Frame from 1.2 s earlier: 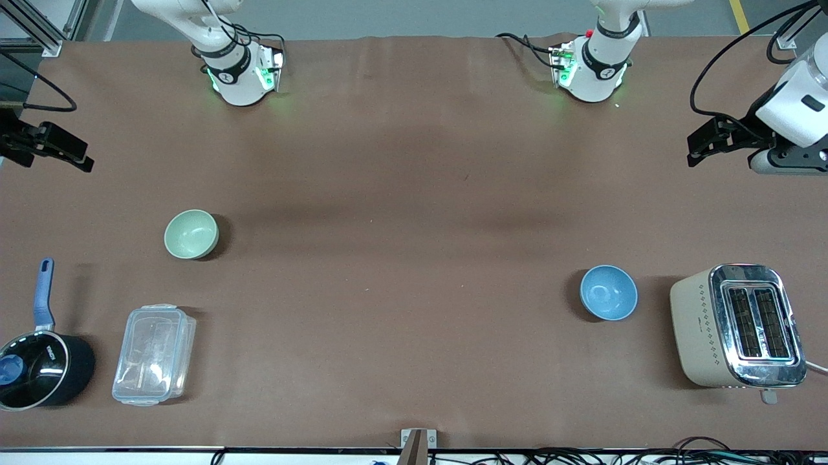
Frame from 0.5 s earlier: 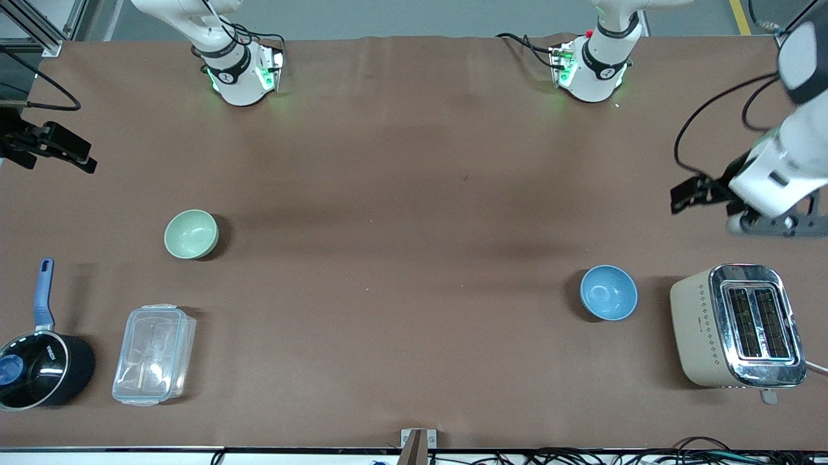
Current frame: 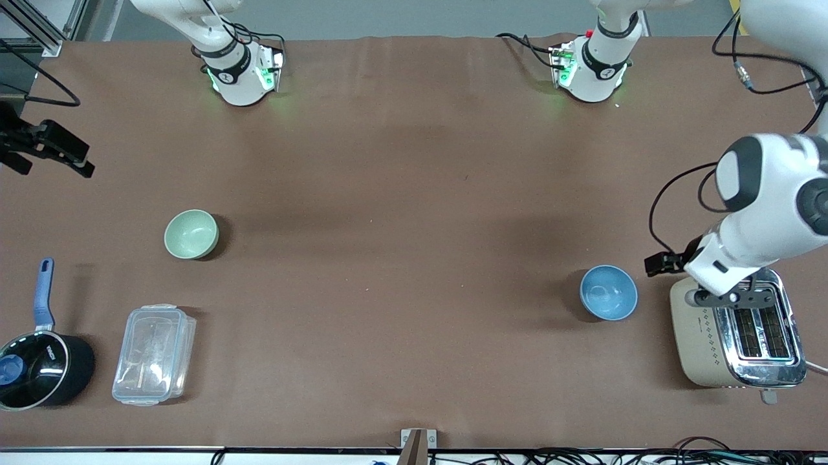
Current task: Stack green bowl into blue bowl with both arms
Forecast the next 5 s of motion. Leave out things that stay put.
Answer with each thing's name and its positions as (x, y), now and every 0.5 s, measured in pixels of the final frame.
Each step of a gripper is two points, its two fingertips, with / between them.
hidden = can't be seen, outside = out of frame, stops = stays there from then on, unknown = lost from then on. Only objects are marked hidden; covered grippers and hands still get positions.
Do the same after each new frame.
green bowl: (192, 234) (192, 234) (192, 234) (192, 234) (192, 234) (192, 234) (192, 234) (186, 235) (200, 240) (253, 244) (316, 243)
blue bowl: (608, 292) (608, 292) (605, 291) (602, 291) (575, 287) (491, 268) (414, 245) (399, 243) stops
robot's left gripper: (651, 271)/(695, 272) (630, 289)/(667, 289) (621, 289)/(644, 289) (625, 289)/(630, 289) (608, 292)/(610, 292) (514, 267)/(516, 266) (430, 241)/(432, 241) (418, 241)/(425, 240) (452, 279)/(486, 273) (590, 289)/(636, 282) (673, 228)/(726, 227)
robot's right gripper: (32, 169)/(89, 172) (12, 178)/(68, 184) outside/(40, 184) (51, 219)/(91, 222) (113, 230)/(146, 231) (142, 238)/(170, 239) (164, 243)/(183, 242) (177, 238)/(178, 237) (160, 244)/(161, 244) (222, 252)/(223, 252) (294, 242)/(295, 242)

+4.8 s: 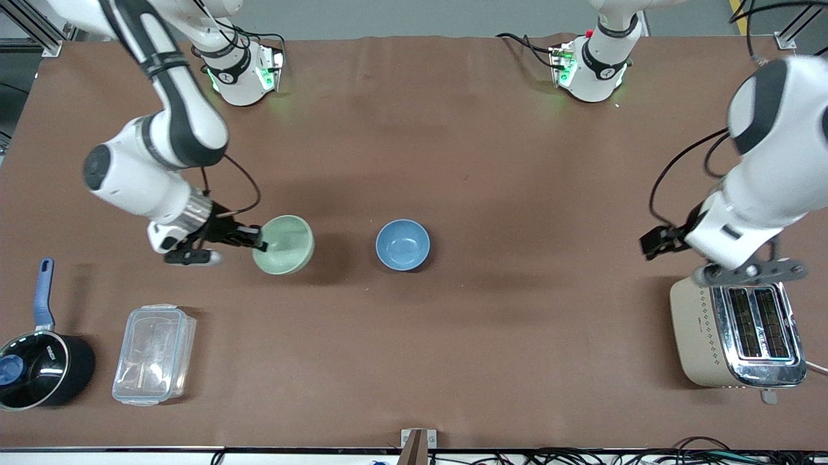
green bowl: (283, 245) (349, 241) (389, 241) (404, 235) (406, 241) stops
robot's left gripper: (650, 254)/(702, 251) (682, 207)/(736, 206) (688, 172)/(745, 170) (681, 171)/(735, 170) (680, 171)/(734, 170) (676, 173)/(730, 172) (675, 175)/(729, 174) (673, 176)/(726, 176) stops
robot's right gripper: (265, 247)/(266, 247) (327, 238)/(329, 238) (366, 239)/(367, 239) (380, 231)/(381, 232) (383, 237)/(384, 237) (383, 237)/(384, 238) (377, 239)/(385, 241) (343, 246)/(370, 253) (252, 236)/(291, 246) (126, 203)/(174, 215) (31, 155)/(84, 164)

